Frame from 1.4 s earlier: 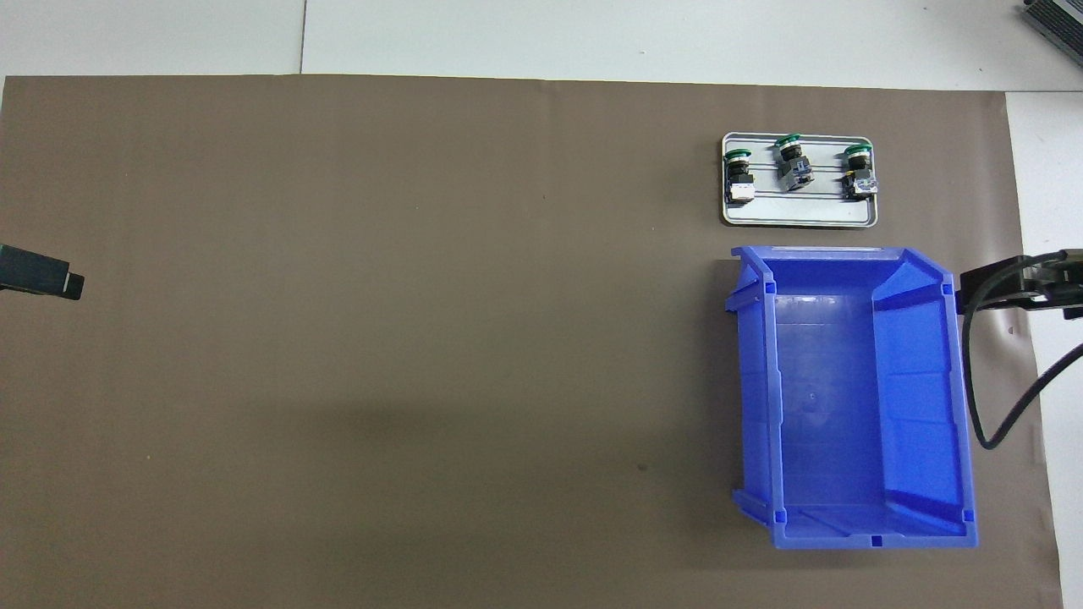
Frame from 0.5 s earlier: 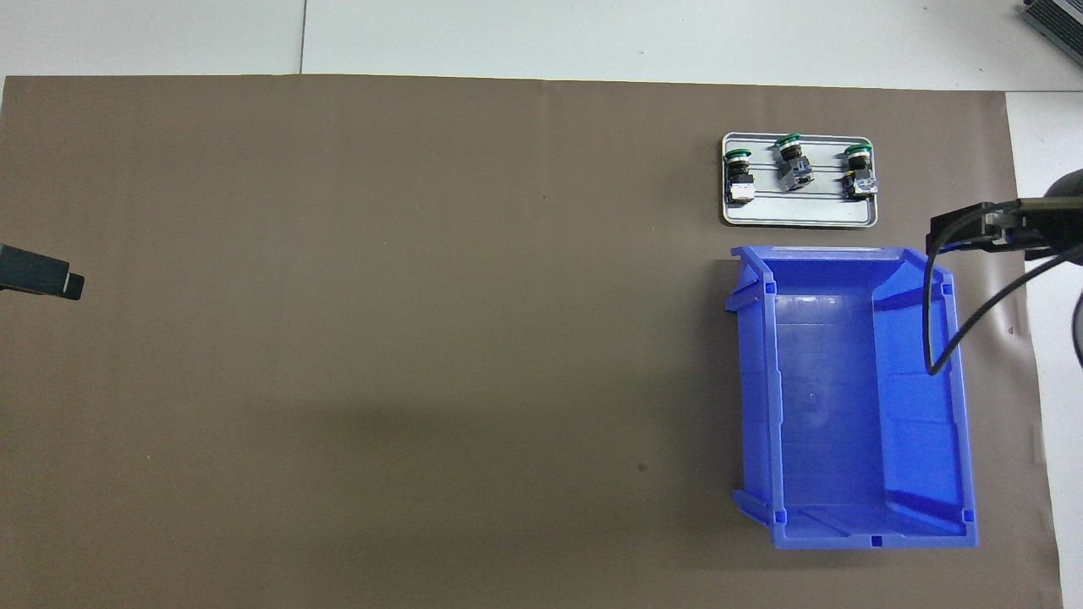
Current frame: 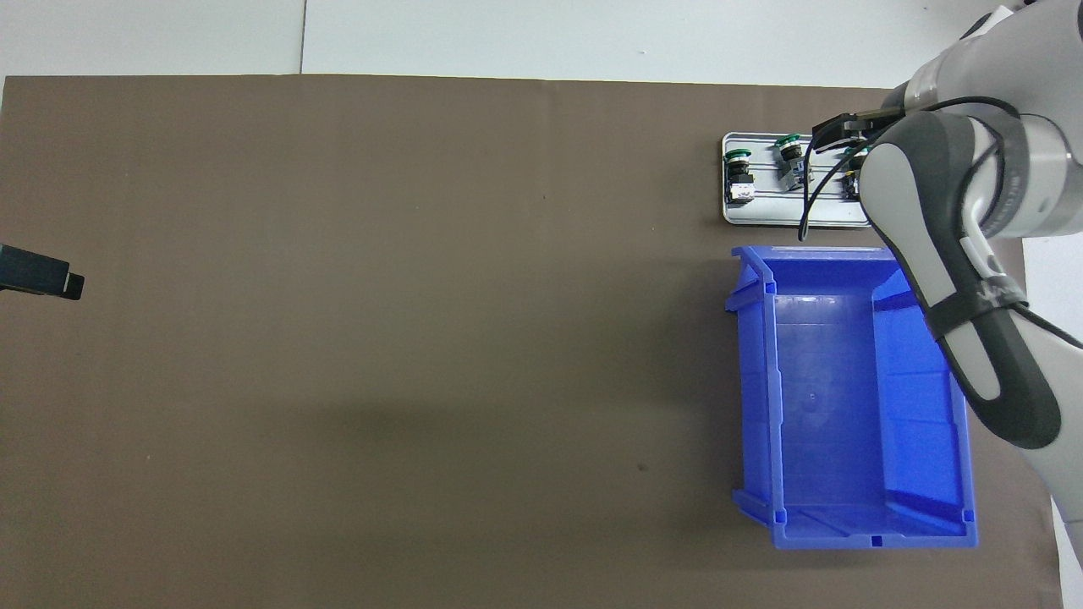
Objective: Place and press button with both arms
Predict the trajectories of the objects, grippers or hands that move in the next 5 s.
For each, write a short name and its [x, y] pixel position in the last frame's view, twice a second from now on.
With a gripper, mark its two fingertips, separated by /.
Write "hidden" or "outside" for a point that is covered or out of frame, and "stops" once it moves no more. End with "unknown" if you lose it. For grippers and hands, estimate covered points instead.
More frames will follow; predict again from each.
green push button: [794, 164] [794, 164] [794, 164] [803, 149] [819, 107] hidden hidden hidden [441, 304] stops
robot's right gripper: [882, 137]/[815, 144] [832, 141]/[776, 152] [813, 161]/[769, 170] [814, 161]/[795, 165] [809, 131]/[787, 126] [659, 175]/[641, 156] [494, 281]/[487, 257] [431, 315]/[426, 293] [437, 324]/[433, 304] [439, 323]/[435, 302] [442, 331]/[427, 273]

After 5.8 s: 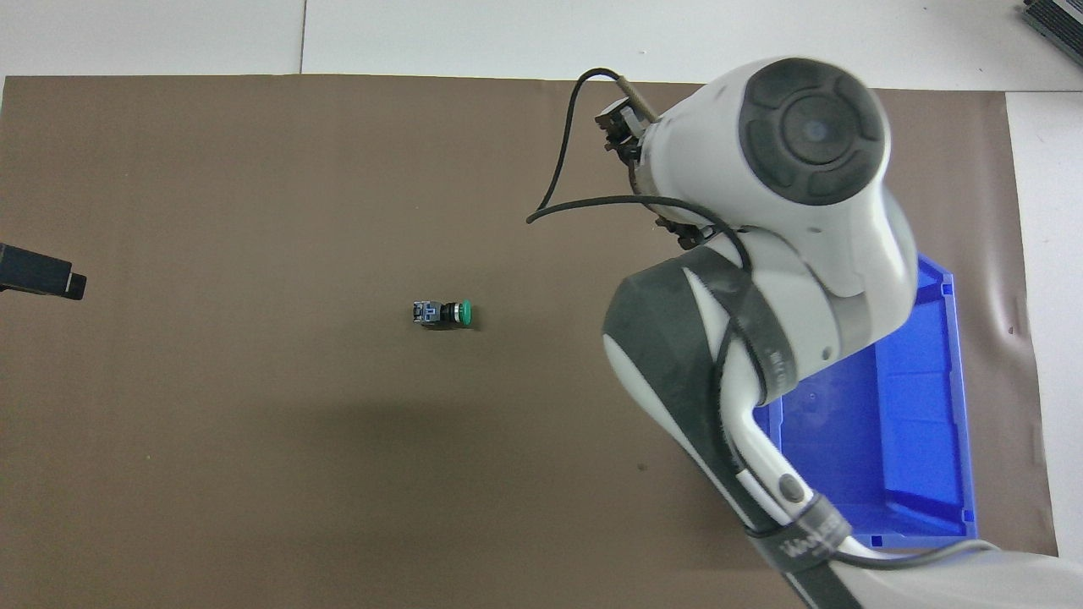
green push button: [442, 313] [442, 313] [442, 313] [442, 313] hidden hidden hidden hidden hidden hidden [391, 299]
robot's left gripper: [71, 287]/outside [106, 265]/[12, 249] [249, 280]/[178, 229] [346, 338]/[315, 273] [441, 356]/[421, 296] [462, 353]/[446, 300] [473, 345]/[459, 295] [471, 337]/[460, 297] [471, 319]/[464, 295] [466, 301]/[457, 277] [420, 308]/[410, 285]
robot's right gripper: [664, 213]/[619, 144] [906, 195]/[832, 146] [1047, 256]/[948, 236] [1018, 307]/[924, 292] [1037, 311]/[940, 305] [1028, 311]/[932, 305] [1044, 322]/[945, 316] stops

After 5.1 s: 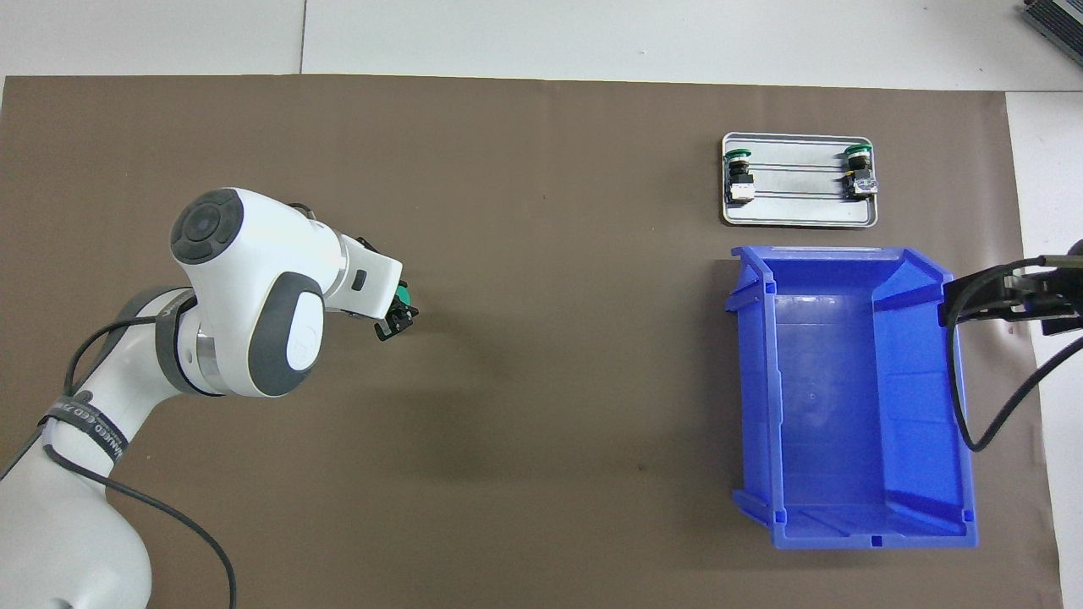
green push button: [391, 299] [381, 304] [382, 320] [374, 360] [372, 369] stops
robot's left gripper: [410, 310]/[400, 288] [389, 312]/[379, 291] [394, 324]/[384, 302] [384, 366]/[377, 342] [382, 376]/[375, 352] [382, 389]/[372, 353] [356, 392]/[346, 356] [287, 391]/[282, 355] [228, 351]/[225, 326] [254, 307]/[254, 307] [330, 312]/[329, 312]
robot's right gripper: [1043, 323]/[946, 315] [1042, 323]/[945, 315] [1042, 323]/[945, 315] [1042, 323]/[945, 315] [1047, 317]/[950, 309] [1046, 292]/[950, 283] [1040, 287]/[946, 277] stops

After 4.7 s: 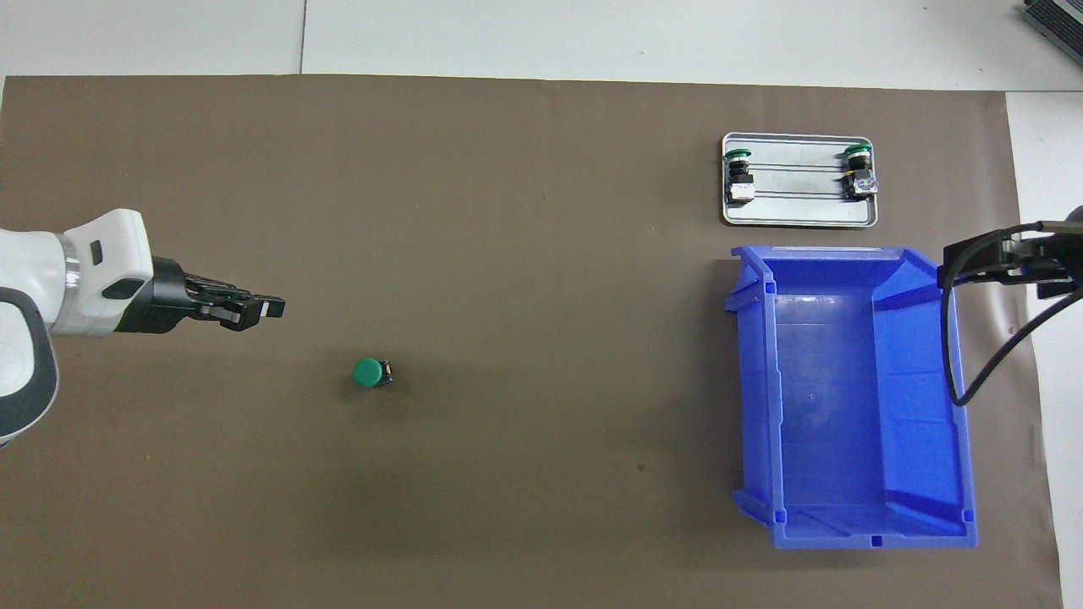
robot's left gripper: [277, 305]/[276, 305] [352, 330]/[352, 330] [357, 360]/[356, 360] [363, 365]/[363, 364] [335, 337]/[334, 336] [244, 315]/[182, 305] [128, 288]/[30, 284] [74, 266]/outside [116, 293]/[21, 286] stops
robot's right gripper: [1038, 287]/[945, 277] [1038, 287]/[944, 278] [1038, 287]/[944, 278] [1038, 287]/[944, 278] [1038, 287]/[944, 278] [1000, 280]/[906, 274] [775, 275]/[686, 269] [472, 291]/[392, 288] [402, 333]/[332, 338] [401, 369]/[335, 377] [398, 376]/[345, 385]

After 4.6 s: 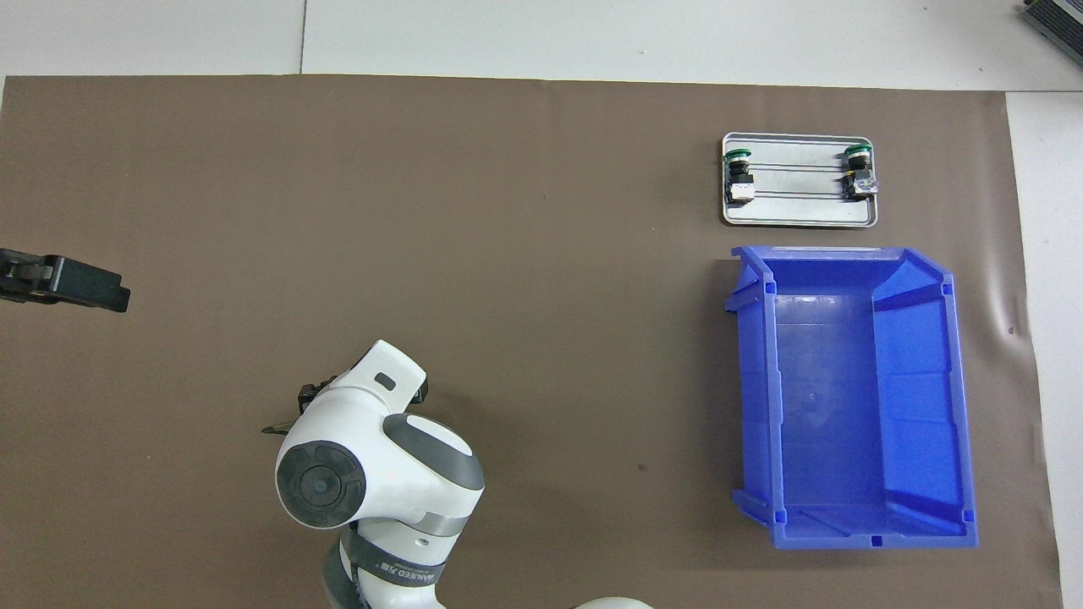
green push button: hidden hidden hidden hidden hidden hidden hidden hidden hidden [848, 250] [844, 314]
robot's left gripper: [116, 299]/[21, 291] [116, 300]/[21, 292] [93, 299]/outside stops
robot's right gripper: [403, 373]/[337, 381] [395, 375]/[346, 383] [388, 366]/[341, 376] [389, 363]/[345, 373] [389, 359]/[347, 370] [389, 360]/[355, 369] [390, 355]/[363, 362] [492, 276]/[459, 278] [740, 216]/[704, 220] [863, 244]/[830, 250] [861, 306]/[832, 311]

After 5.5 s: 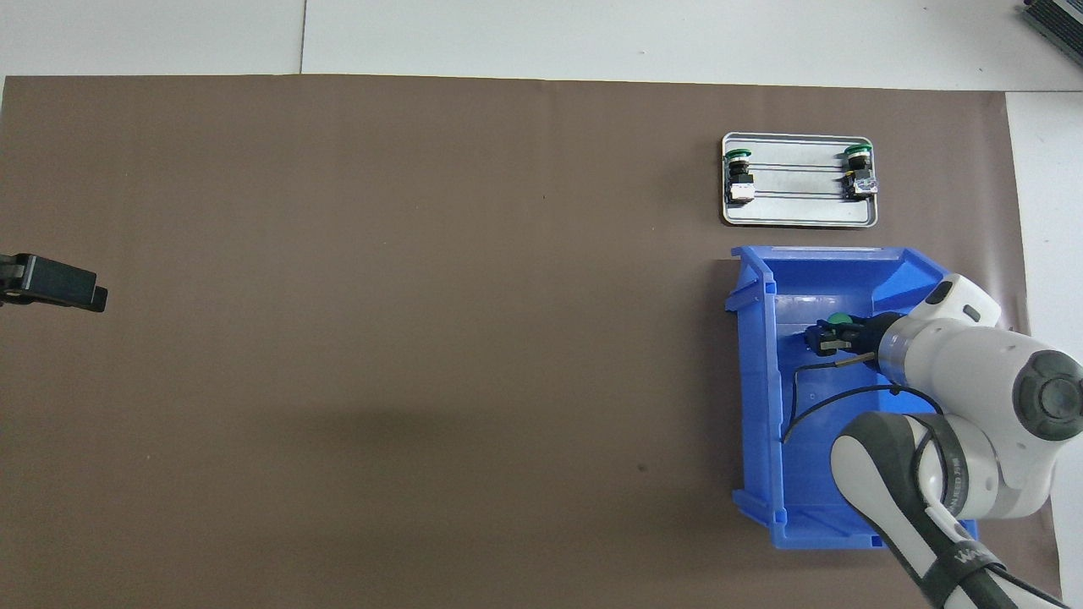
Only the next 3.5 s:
robot's right gripper: [845, 322]/[818, 326] [852, 320]/[803, 326] [916, 278]/[844, 281] [1049, 256]/[957, 255] outside/[1012, 278] outside/[994, 279] outside/[989, 280] [1074, 292]/[977, 281]

